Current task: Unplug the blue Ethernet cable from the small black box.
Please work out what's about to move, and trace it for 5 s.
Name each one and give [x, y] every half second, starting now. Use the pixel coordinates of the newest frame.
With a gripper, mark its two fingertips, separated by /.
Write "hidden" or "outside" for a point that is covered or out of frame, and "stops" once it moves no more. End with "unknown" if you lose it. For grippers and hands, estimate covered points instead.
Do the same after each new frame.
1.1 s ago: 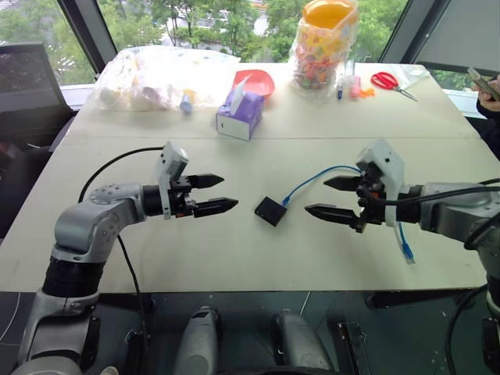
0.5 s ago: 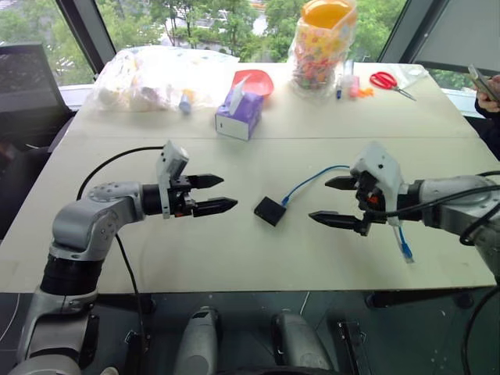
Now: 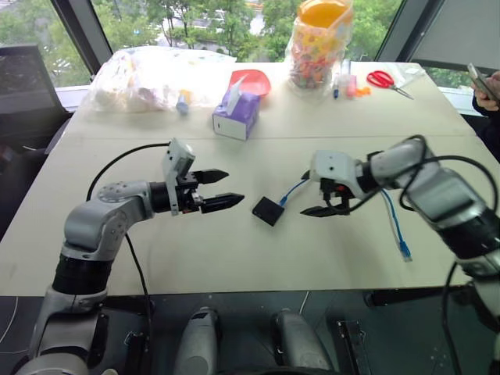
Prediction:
small black box: [270, 211] [268, 211] [265, 210] [247, 174] [262, 135] [262, 144] [260, 153] [256, 167] [248, 177] [245, 178] [241, 179]
blue Ethernet cable: [364, 173] [362, 175] [360, 176] [349, 177] [354, 181] [356, 186] [357, 189] [358, 196] [360, 205] [357, 206] [354, 208]
left gripper: [230, 174]/[245, 197] [223, 175]/[240, 198] [217, 178]/[236, 200] [228, 169]/[247, 191] [248, 149]/[265, 170] [253, 144]/[267, 162] [263, 147]/[266, 157] [259, 161]/[261, 170] [250, 168]/[251, 181] [246, 169]/[246, 182] [242, 170]/[242, 183]
right gripper: [301, 178]/[299, 213] [287, 187]/[291, 210] [279, 197]/[285, 206] [262, 175]/[264, 180] [277, 141]/[277, 147] [277, 147]/[276, 153] [276, 152]/[274, 163] [271, 151]/[264, 185] [259, 179]/[252, 215] [260, 183]/[253, 207] [261, 187]/[255, 200]

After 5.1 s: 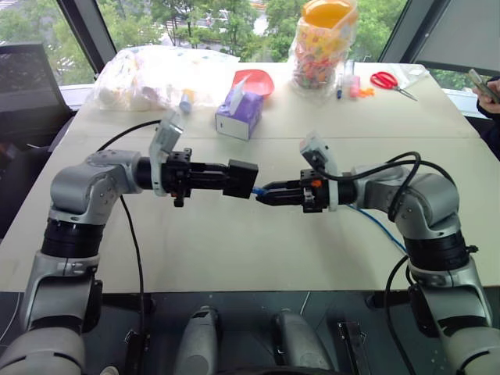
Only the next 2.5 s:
blue Ethernet cable: [353, 209] [352, 209] [351, 209] [351, 209] [364, 207] [370, 197]
right gripper: [262, 187]/[255, 198] [258, 190]/[253, 200] [256, 192]/[253, 200] [256, 193]/[253, 201] [272, 184]/[268, 190] [286, 163]/[284, 167]

